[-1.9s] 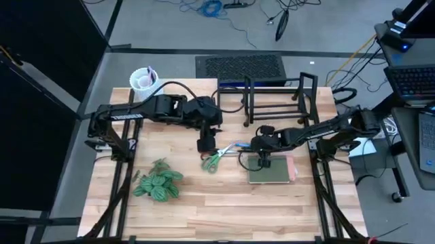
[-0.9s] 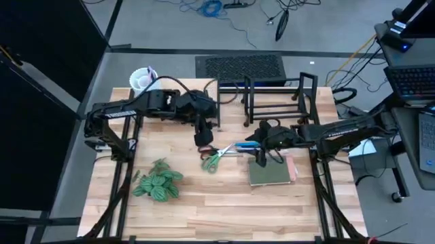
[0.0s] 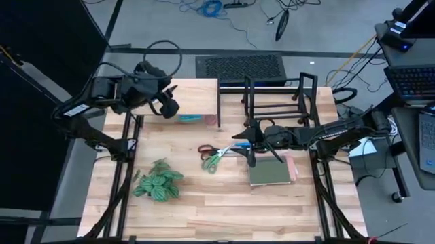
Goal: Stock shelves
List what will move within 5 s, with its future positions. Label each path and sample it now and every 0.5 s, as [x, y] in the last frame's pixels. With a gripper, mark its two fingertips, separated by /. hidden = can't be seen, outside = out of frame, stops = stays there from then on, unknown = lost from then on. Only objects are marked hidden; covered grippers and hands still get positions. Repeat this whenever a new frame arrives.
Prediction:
left gripper: [177, 85]/[172, 79] [173, 80]/[165, 79] [155, 85]/[149, 81] [150, 84]/[145, 79] [146, 83]/[141, 79] stops

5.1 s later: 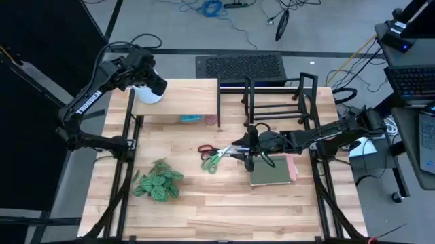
pink pen: hidden hidden hidden [148, 81] [147, 81] [145, 83] [145, 83] [145, 83] [142, 77] [166, 70] [208, 99]
left gripper: [146, 83]/[139, 80] [146, 83]/[139, 80] [145, 83]/[139, 80] [146, 77]/[139, 75] [144, 78]/[137, 76] [143, 80]/[137, 77] [141, 80]/[138, 78] [141, 79]/[139, 78] [140, 68]/[138, 66] [164, 60]/[162, 58] [209, 92]/[208, 89]
right gripper: [230, 155]/[231, 144] [229, 146]/[231, 135] [229, 138]/[231, 126] [230, 133]/[232, 121] [229, 133]/[232, 122] [229, 133]/[232, 122] [229, 133]/[232, 122] [229, 133]/[232, 122] [228, 131]/[230, 120] [225, 121]/[228, 108] [224, 123]/[228, 109]

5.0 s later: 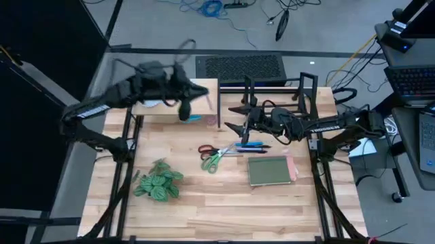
pink pen: [208, 99] [229, 119] [237, 129] [244, 140] [250, 148] stops
left gripper: [209, 92]/[208, 89] [231, 113]/[231, 111] [225, 117]/[224, 113] [218, 121]/[217, 115] [208, 122]/[206, 114] [183, 108]/[179, 102] [158, 95]/[152, 91] [143, 86]/[135, 83] [142, 84]/[135, 82] [145, 84]/[140, 81] [146, 83]/[143, 81]
right gripper: [224, 123]/[228, 109] [224, 130]/[229, 119] [234, 137]/[237, 128] [244, 144]/[246, 138] [251, 149]/[251, 144] [247, 149]/[246, 142] [242, 149]/[241, 139] [238, 149]/[238, 137] stops

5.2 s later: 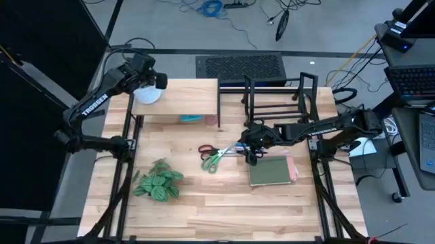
black pen: hidden hidden [148, 77] [157, 75] [171, 73] [221, 106] [227, 116] [234, 126] [241, 134] [249, 140] [253, 144]
left gripper: [146, 82]/[143, 80] [147, 79]/[145, 77] [148, 76]/[146, 74] [156, 73]/[154, 70] [167, 69]/[166, 66] [220, 103]/[220, 101] [224, 110]/[224, 108] [227, 118]/[227, 115] [226, 121]/[226, 117] [221, 122]/[221, 116] [221, 121]/[220, 115]
right gripper: [237, 152]/[237, 141] [237, 152]/[237, 141] [237, 152]/[237, 141] [233, 147]/[234, 135] [228, 138]/[230, 125] [226, 129]/[227, 117] [231, 131]/[232, 123] [237, 133]/[237, 128] [242, 137]/[243, 134] [248, 142]/[249, 139] [249, 147]/[249, 140]

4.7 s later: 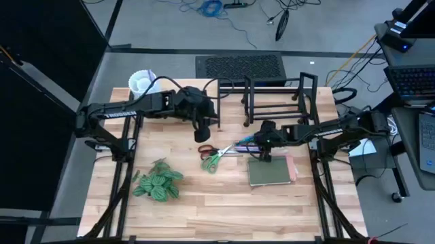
left gripper: [220, 123]/[219, 116] [222, 120]/[221, 115] [201, 103]/[198, 98] [174, 82]/[169, 77] [158, 79]/[152, 75] [154, 85]/[147, 81] [153, 84]/[147, 81] [151, 84]/[148, 81] [150, 81]/[148, 79] stops
right gripper: [251, 144]/[251, 141] [249, 148]/[249, 140] [246, 147]/[246, 136] [243, 144]/[243, 132] [240, 145]/[240, 133] [240, 145]/[240, 135] stops

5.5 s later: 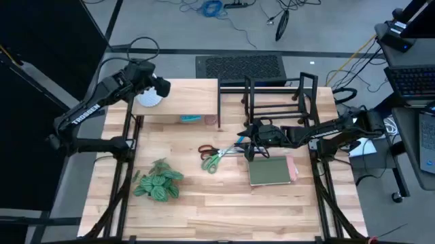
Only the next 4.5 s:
lavender pen: hidden hidden [148, 83] [148, 83] [148, 83] [148, 83] hidden hidden [144, 81] [159, 75]
left gripper: [154, 80]/[148, 76] [151, 81]/[145, 77] [148, 82]/[141, 79] [148, 82]/[141, 79] [148, 81]/[142, 79] [147, 81]/[142, 79] [145, 81]/[142, 79] [144, 80]/[141, 78] [142, 74]/[139, 72] [156, 63]/[155, 60]
right gripper: [235, 144]/[237, 134] [235, 144]/[236, 134] [234, 144]/[236, 134] [233, 144]/[236, 134] [233, 144]/[236, 134] [233, 144]/[236, 135] [233, 144]/[236, 135] [233, 144]/[236, 135] [232, 144]/[235, 134] [226, 137]/[228, 126]

